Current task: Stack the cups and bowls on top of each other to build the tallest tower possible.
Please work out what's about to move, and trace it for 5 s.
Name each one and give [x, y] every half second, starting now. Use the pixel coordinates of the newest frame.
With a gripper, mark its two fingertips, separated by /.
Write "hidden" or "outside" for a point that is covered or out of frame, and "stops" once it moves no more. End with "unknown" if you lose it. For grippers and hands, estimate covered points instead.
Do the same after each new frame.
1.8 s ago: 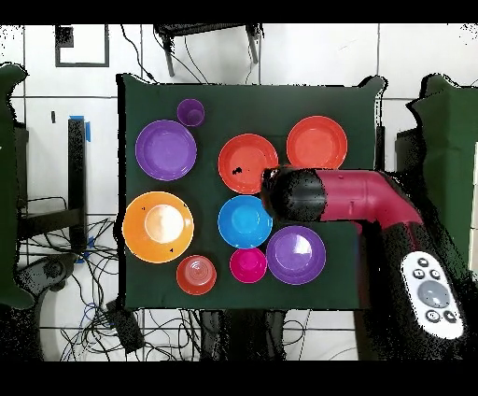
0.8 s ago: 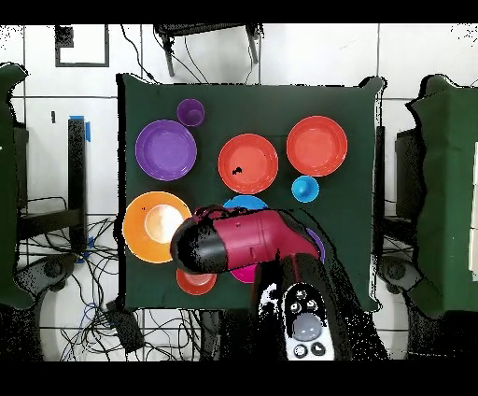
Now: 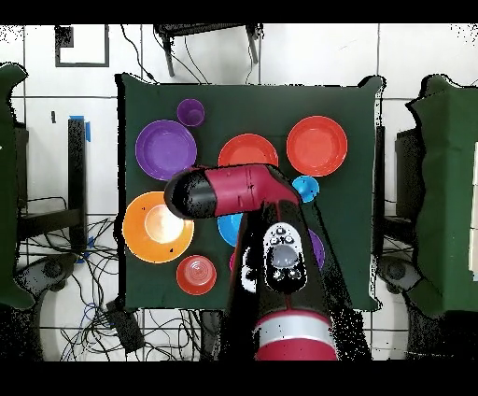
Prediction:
gripper: [214, 169]/[230, 172] [220, 135]/[235, 139] [212, 116]/[227, 122] [197, 101]/[211, 107] [191, 92]/[206, 99] [194, 85]/[209, 92] [197, 85]/[211, 92] [198, 91]/[212, 98] [199, 102]/[213, 109] stops

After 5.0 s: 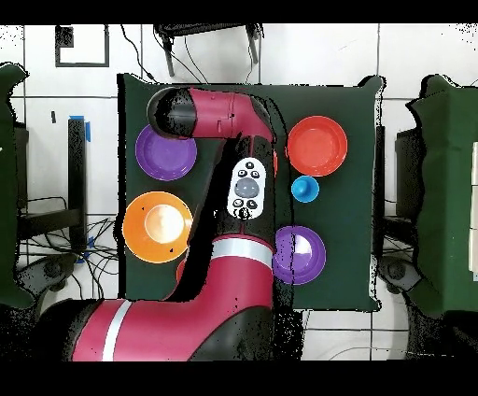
purple bowl: [166, 150] [166, 150] [166, 150] [166, 150] [166, 150] [166, 150] [166, 150] [166, 150] [166, 150] [164, 153] [158, 165]
gripper: [201, 98]/[215, 106] [201, 101]/[215, 108] [202, 98]/[216, 105] [201, 92]/[215, 99] [202, 93]/[216, 100] [204, 102]/[218, 109] [204, 107]/[218, 113] [200, 110]/[213, 116] [188, 116]/[201, 123] [187, 123]/[197, 128] [197, 123]/[197, 123]

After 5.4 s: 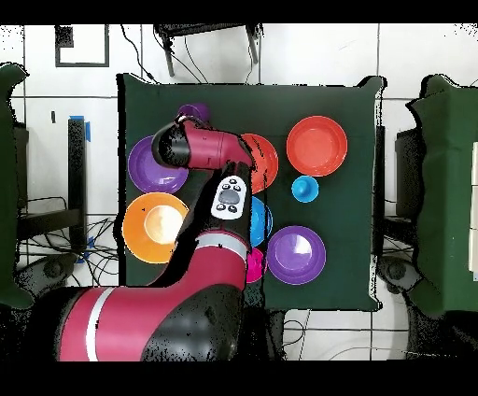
small purple cup: [193, 117] [205, 113] [214, 99] [234, 96] [286, 126] [305, 167] [305, 199] [308, 213] [310, 215] [302, 213] [290, 209]
gripper: [204, 122]/[204, 122] [216, 118]/[216, 118] [233, 110]/[233, 110] [256, 106]/[256, 106] [299, 129]/[299, 129] [325, 167]/[325, 167] [324, 200]/[324, 200] [326, 216]/[326, 216] [326, 215]/[326, 215] [316, 211]/[316, 211] [303, 207]/[303, 207]

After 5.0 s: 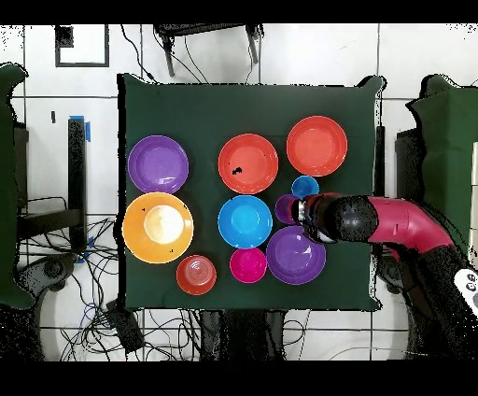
small purple cup: [290, 209] [287, 206] [288, 201] [294, 192] [297, 185] [307, 190] [318, 192] [321, 194] [322, 194] [320, 195] [317, 198]
gripper: [303, 207]/[303, 207] [300, 204]/[300, 204] [301, 200]/[301, 200] [308, 189]/[308, 189] [312, 182]/[312, 182] [323, 188]/[323, 188] [334, 192]/[334, 192] [335, 193]/[335, 193] [335, 193]/[335, 193] [335, 193]/[335, 193] [331, 195]/[331, 195]

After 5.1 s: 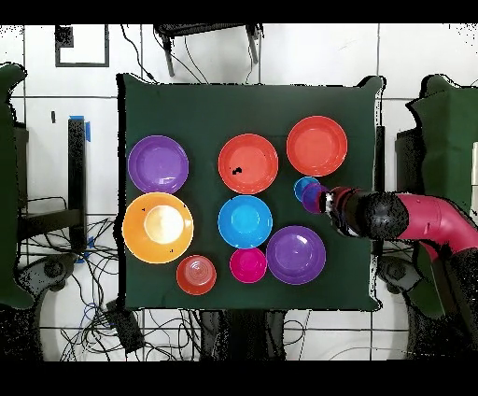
small purple cup: [316, 199] [311, 198] [306, 197] [305, 196] [304, 196] [305, 195] [309, 189] [309, 182] stops
gripper: [330, 196]/[330, 196] [325, 196]/[325, 196] [319, 195]/[319, 195] [318, 194]/[318, 194] [317, 194]/[317, 194] [318, 192]/[318, 192] [323, 186]/[323, 186] [324, 180]/[324, 180] stops

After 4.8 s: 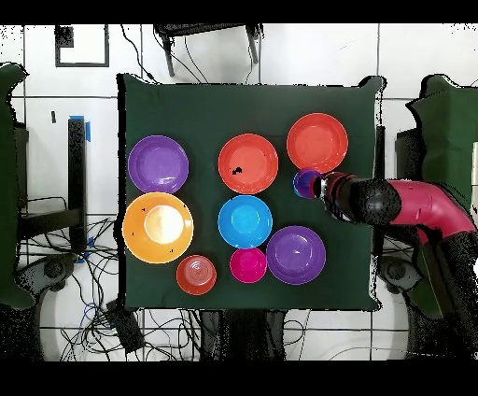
gripper: [324, 181]/[324, 181] [325, 181]/[325, 181] [325, 181]/[325, 181] [324, 183]/[324, 183] [322, 185]/[322, 185] [322, 188]/[322, 188] [323, 188]/[323, 188] [317, 188]/[329, 188] [316, 188]/[330, 188] [316, 187]/[331, 186] [327, 181]/[343, 180]

